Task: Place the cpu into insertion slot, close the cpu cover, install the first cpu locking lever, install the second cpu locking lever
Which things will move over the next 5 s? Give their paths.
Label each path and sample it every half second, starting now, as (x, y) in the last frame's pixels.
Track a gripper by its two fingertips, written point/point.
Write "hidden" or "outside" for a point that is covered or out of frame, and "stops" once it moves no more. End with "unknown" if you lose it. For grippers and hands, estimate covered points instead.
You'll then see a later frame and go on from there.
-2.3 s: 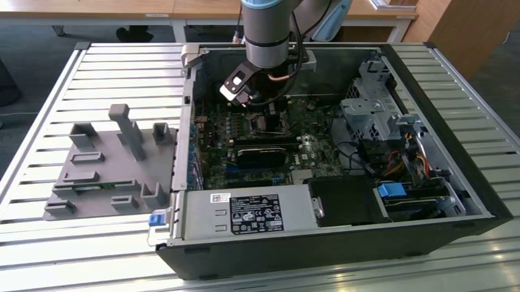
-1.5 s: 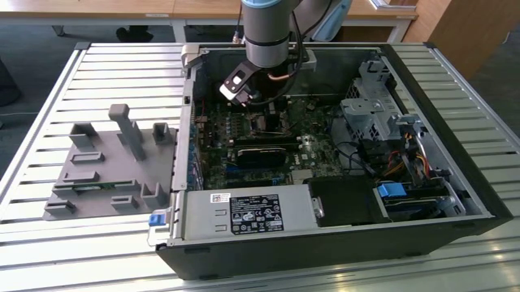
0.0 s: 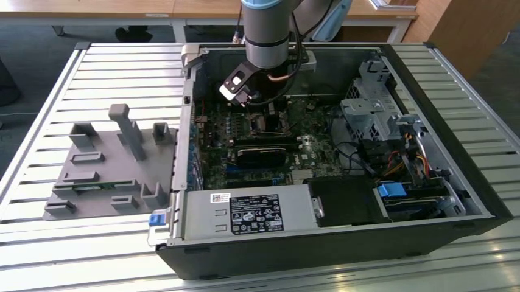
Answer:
gripper: (270, 137)/(268, 123) (270, 138)/(267, 121) (270, 138)/(267, 120) (270, 137)/(267, 118) (270, 133)/(268, 121) (269, 130)/(268, 124) (269, 127)/(269, 126) stops

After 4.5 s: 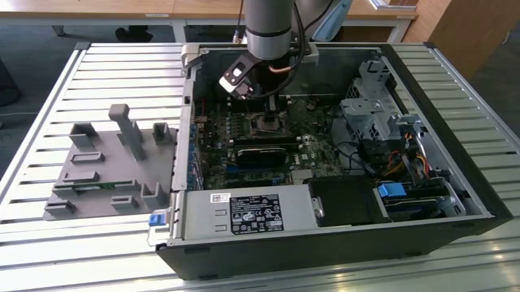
gripper: (269, 126)/(269, 125) (269, 125)/(269, 125) (269, 124)/(269, 124) (269, 122)/(269, 122) (270, 117)/(270, 117) (271, 110)/(271, 110) (271, 110)/(271, 109) (272, 111)/(272, 111) (274, 111)/(274, 111) (275, 109)/(275, 109) (278, 109)/(278, 109)

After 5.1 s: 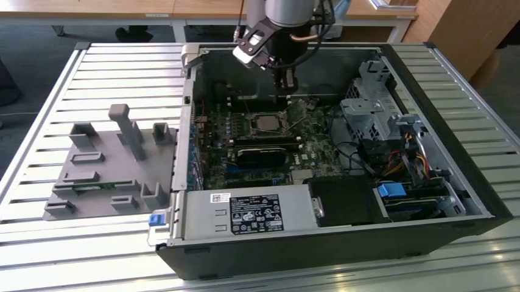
gripper: (280, 109)/(280, 109) (286, 109)/(286, 109) (290, 109)/(290, 109) (293, 110)/(293, 109) (295, 110)/(295, 110) (298, 110)/(298, 110) (300, 110)/(300, 110) (301, 110)/(301, 110) (303, 109)/(303, 109) stops

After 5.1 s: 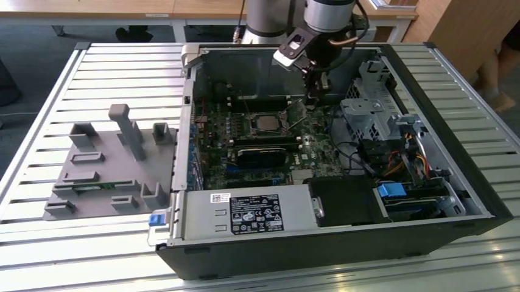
gripper: (308, 109)/(308, 109) (310, 109)/(310, 109) (312, 109)/(312, 109) (312, 110)/(312, 110) (312, 111)/(312, 111) (312, 113)/(312, 112) (311, 113)/(311, 113) (308, 113)/(308, 113) (304, 114)/(304, 113) (301, 114)/(301, 114) (298, 114)/(298, 114)

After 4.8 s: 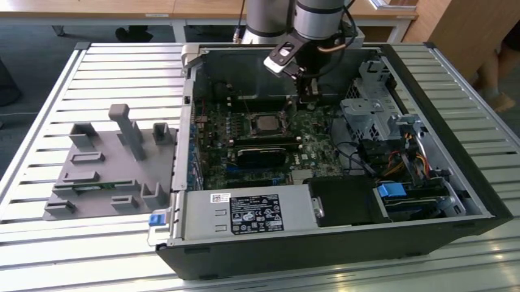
metal CPU socket cover: (289, 110) (287, 110) (284, 111) (282, 111) (279, 112) (277, 113) (273, 117) (270, 120) stops
gripper: (299, 114)/(299, 114) (296, 114)/(296, 114) (292, 115)/(292, 114) (288, 115)/(288, 115) (286, 116)/(286, 116) (283, 117)/(283, 117) (278, 118)/(278, 118) (276, 120)/(276, 119) (275, 122)/(275, 122) (273, 122)/(273, 122) (270, 123)/(270, 123)

